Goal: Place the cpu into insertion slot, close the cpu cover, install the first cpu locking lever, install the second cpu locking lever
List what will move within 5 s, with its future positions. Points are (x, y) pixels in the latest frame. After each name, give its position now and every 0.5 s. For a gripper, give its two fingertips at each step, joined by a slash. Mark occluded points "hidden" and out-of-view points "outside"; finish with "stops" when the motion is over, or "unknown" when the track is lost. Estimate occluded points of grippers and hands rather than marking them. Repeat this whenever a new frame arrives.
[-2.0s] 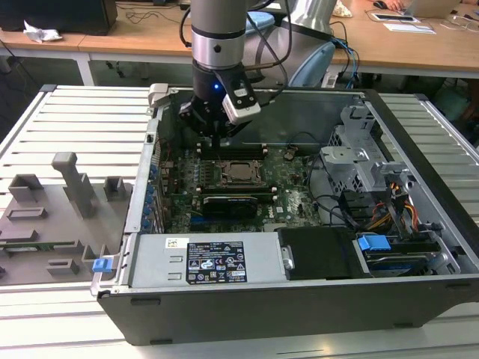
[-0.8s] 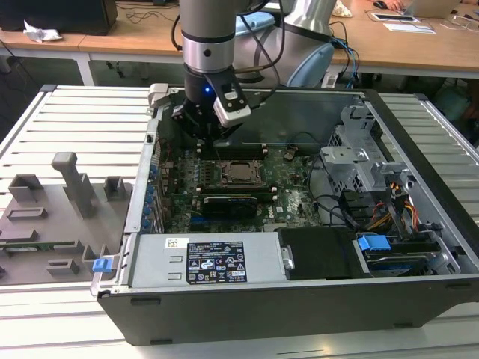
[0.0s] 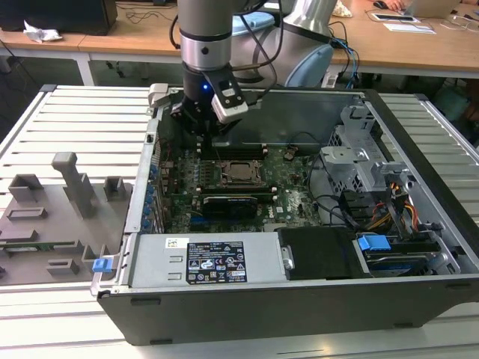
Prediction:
metal cpu locking lever: (219, 155) (219, 155) (219, 155) (219, 155) (219, 155) (228, 154) (237, 154) stops
gripper: (207, 151)/(207, 151) (206, 149)/(205, 149) (205, 148)/(204, 147) (205, 145)/(204, 145) (209, 145)/(209, 145) (216, 145)/(216, 145) (222, 145)/(222, 145) (224, 146)/(224, 146) stops

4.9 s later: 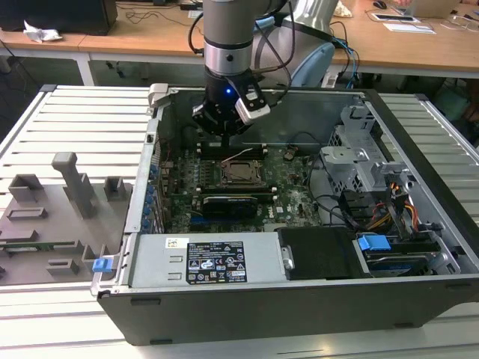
gripper: (225, 149)/(224, 149) (230, 151)/(229, 151) (232, 151)/(232, 151) (235, 151)/(234, 151) (237, 151)/(237, 151) (240, 152)/(239, 152) (242, 153)/(242, 153) (243, 153)/(243, 153) stops

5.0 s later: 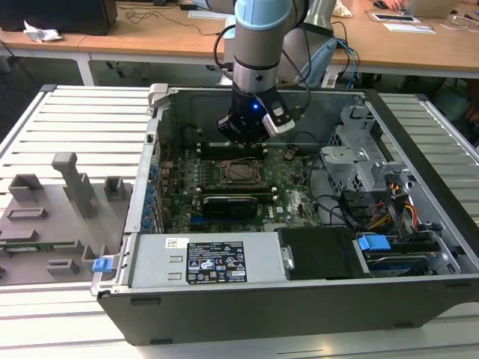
gripper: (246, 156)/(245, 156) (246, 157)/(246, 157) (247, 158)/(246, 158) (247, 159)/(246, 159) (247, 160)/(246, 160) (247, 157)/(247, 157) (247, 153)/(247, 153) (243, 152)/(243, 152) (238, 150)/(237, 150) stops

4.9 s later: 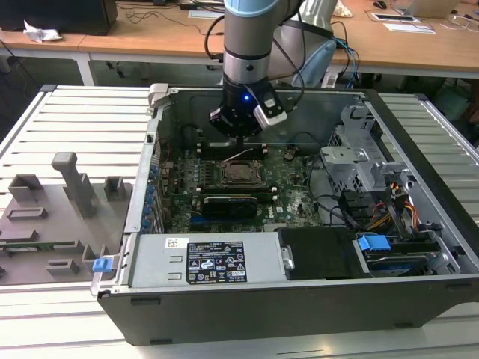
gripper: (239, 149)/(239, 149) (241, 150)/(241, 150) (241, 151)/(241, 151) (244, 152)/(244, 152) (246, 155)/(246, 155) stops

